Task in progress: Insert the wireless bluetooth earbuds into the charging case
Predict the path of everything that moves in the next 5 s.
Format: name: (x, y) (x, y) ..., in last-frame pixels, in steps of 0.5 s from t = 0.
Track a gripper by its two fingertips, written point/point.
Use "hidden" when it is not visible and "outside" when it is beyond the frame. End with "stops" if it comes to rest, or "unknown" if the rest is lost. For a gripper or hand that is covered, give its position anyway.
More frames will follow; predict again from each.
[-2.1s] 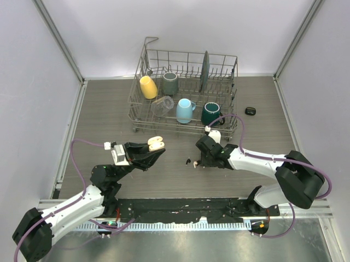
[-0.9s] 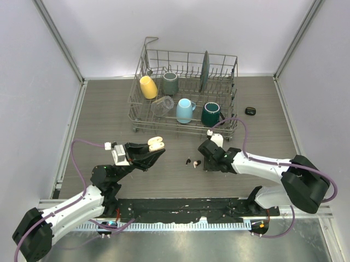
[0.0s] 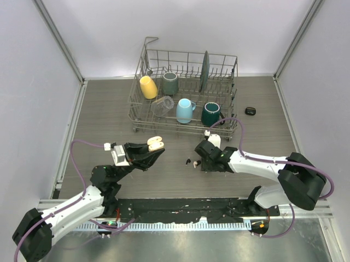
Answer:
cream earbud: hidden hidden hidden (171, 136) (169, 137) (166, 138) (166, 139) (164, 140) (164, 141) (164, 143) (164, 144)
robot's right gripper: (204, 167)/(209, 167) (205, 167)/(208, 167) (201, 144)/(205, 144) (177, 133)/(180, 131) (167, 136)/(171, 134) (164, 138)/(168, 136) (165, 139)/(169, 137) (163, 140)/(167, 138) (164, 141)/(167, 139) stops

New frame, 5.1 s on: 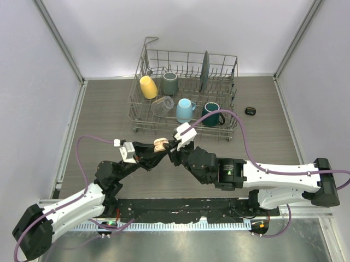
cream charging case: (161, 145) (161, 145) (159, 144) (157, 143) (155, 143) stops
robot's right gripper: (164, 144)/(168, 142) (163, 145)/(166, 143) (157, 152)/(170, 142) (181, 133)/(201, 130) (191, 151)/(203, 152) (192, 159)/(199, 160) (193, 162)/(198, 162) stops

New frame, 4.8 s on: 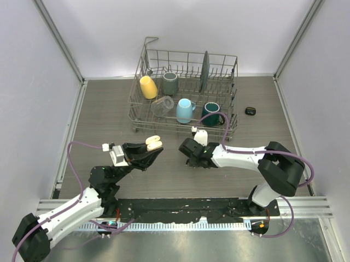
cream earbud: (195, 164) (195, 164) (195, 164) (195, 164) (195, 165) (195, 165) hidden (191, 143) (178, 138) (163, 141) (159, 142)
robot's right gripper: (193, 161)/(198, 161) (193, 162)/(197, 162) (193, 163)/(198, 162) (192, 162)/(197, 162) (192, 162)/(196, 162) (192, 162)/(196, 162) (193, 153)/(196, 153) (192, 138)/(195, 138) (179, 133)/(181, 132) (163, 137)/(165, 136) (155, 143)/(158, 141)

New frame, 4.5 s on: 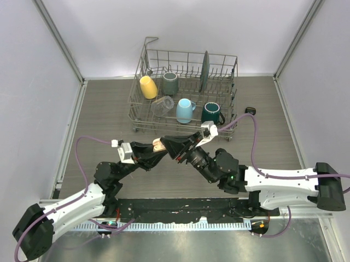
cream earbud: (161, 141) (158, 142) (155, 143) stops
robot's right gripper: (161, 138)/(164, 136) (155, 143)/(158, 141) (156, 142)/(158, 140) (154, 142)/(157, 140) (155, 141)/(158, 139) (154, 141)/(157, 139) (154, 141)/(157, 140) (155, 143)/(158, 141) (155, 143)/(158, 141) (153, 146)/(161, 142) (157, 142)/(171, 136)

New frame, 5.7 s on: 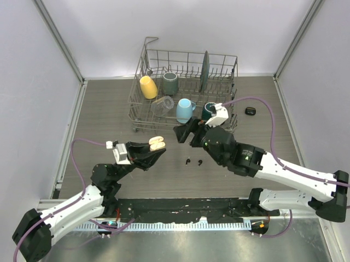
cream charging case: (157, 144) (157, 144) (159, 145) (163, 146) (163, 148) (164, 153) (164, 158) (164, 162) (167, 162) (169, 162) (170, 162)
robot's left gripper: (162, 143)/(164, 148) (161, 142)/(163, 147) (166, 145)/(168, 150) (169, 147)/(170, 152) (169, 146)/(170, 151) (167, 151)/(169, 153) (167, 162)/(170, 162) (166, 166)/(169, 165) (169, 166)/(172, 164) (169, 166)/(174, 163) (160, 167)/(166, 164)
robot's right gripper: (175, 128)/(192, 129) (188, 125)/(202, 127) (169, 129)/(186, 128) (163, 137)/(178, 135) (166, 149)/(178, 144) (190, 137)/(204, 138) (193, 136)/(207, 140) (195, 136)/(210, 140) (195, 138)/(210, 142) (198, 139)/(213, 143) (199, 140)/(213, 144)

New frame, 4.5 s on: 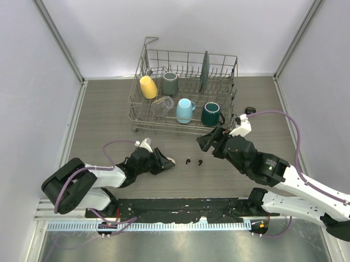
robot's left gripper: (169, 166)/(174, 163) (159, 167)/(165, 163) (140, 156)/(151, 149) (136, 152)/(153, 149) (133, 147)/(147, 146) (140, 150)/(156, 151) (136, 148)/(152, 150) stops
robot's right gripper: (198, 139)/(213, 143) (199, 140)/(213, 144) (208, 139)/(224, 144) (225, 119)/(243, 127) (258, 112)/(274, 125) (259, 112)/(268, 127) (253, 99)/(256, 114) (251, 104)/(252, 117) (250, 106)/(251, 119) (251, 108)/(251, 119) (250, 110)/(250, 117)

